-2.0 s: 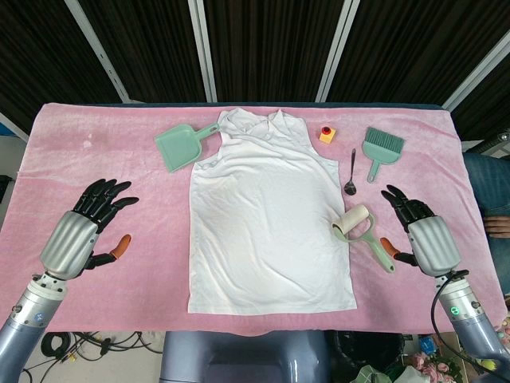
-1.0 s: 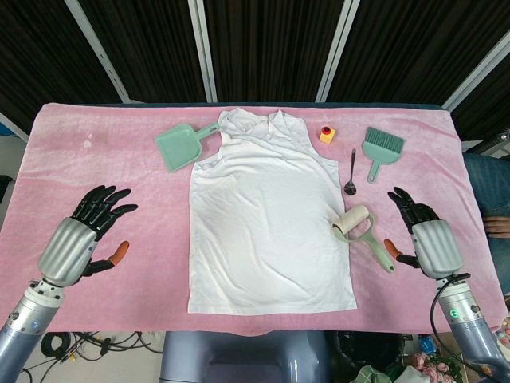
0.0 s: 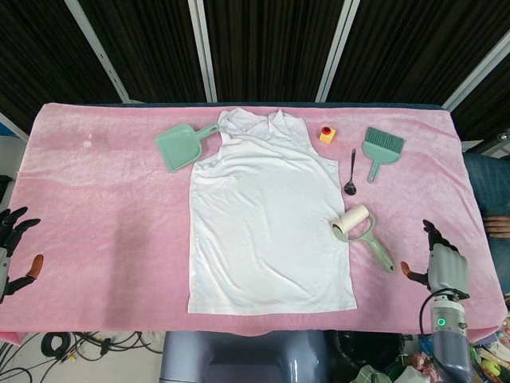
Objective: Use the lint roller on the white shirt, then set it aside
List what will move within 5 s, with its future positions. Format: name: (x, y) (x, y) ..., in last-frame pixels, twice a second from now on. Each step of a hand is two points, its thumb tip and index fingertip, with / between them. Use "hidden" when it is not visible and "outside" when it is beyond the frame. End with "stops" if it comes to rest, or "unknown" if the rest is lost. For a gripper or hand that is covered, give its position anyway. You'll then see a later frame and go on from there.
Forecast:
green lint roller: (361, 231) (361, 231) (361, 231) (361, 231) (361, 231) (361, 230) (362, 226) (354, 214) (328, 212) (307, 220) (291, 219)
right robot hand: (402, 263)/(424, 228) (382, 262)/(396, 245) (376, 255)/(387, 245) (371, 250)/(382, 243) (369, 247)/(377, 241) (368, 247)/(376, 240) (368, 240)/(375, 233) (362, 230)/(368, 220) (339, 225)/(343, 214) (320, 231)/(322, 219) (303, 230)/(305, 218)

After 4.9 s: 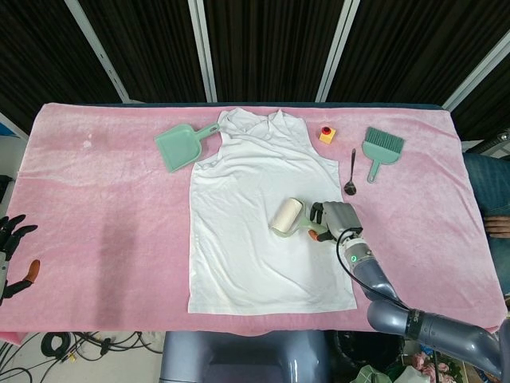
green lint roller: (297, 220) (273, 217) (256, 216) (258, 219) (285, 226) (326, 234) (310, 233) (280, 227) (271, 224) (305, 229) (339, 230)
right robot hand: (310, 231)/(312, 219) (285, 227)/(287, 215) (269, 226)/(270, 215) (271, 228)/(272, 217) (298, 235)/(299, 224) (339, 244)/(340, 232) (323, 243)/(323, 232) (293, 238)/(293, 226) (286, 235)/(286, 224) (322, 241)/(321, 229) (354, 243)/(354, 231)

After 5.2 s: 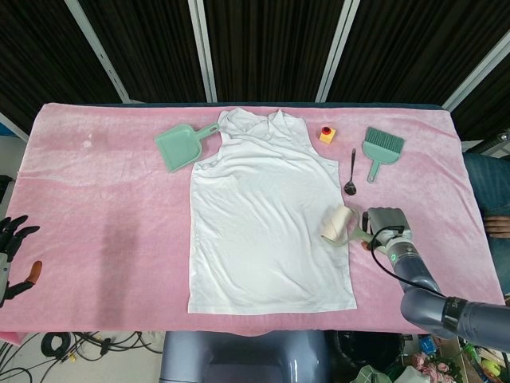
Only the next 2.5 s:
green lint roller: (349, 229) (378, 206) (383, 209) (377, 217) (376, 221) (376, 222)
right robot hand: (363, 243)/(364, 231) (387, 222)/(392, 211) (393, 225)/(398, 213) (389, 230)/(393, 219) (393, 231)/(394, 210) (394, 231)/(398, 195)

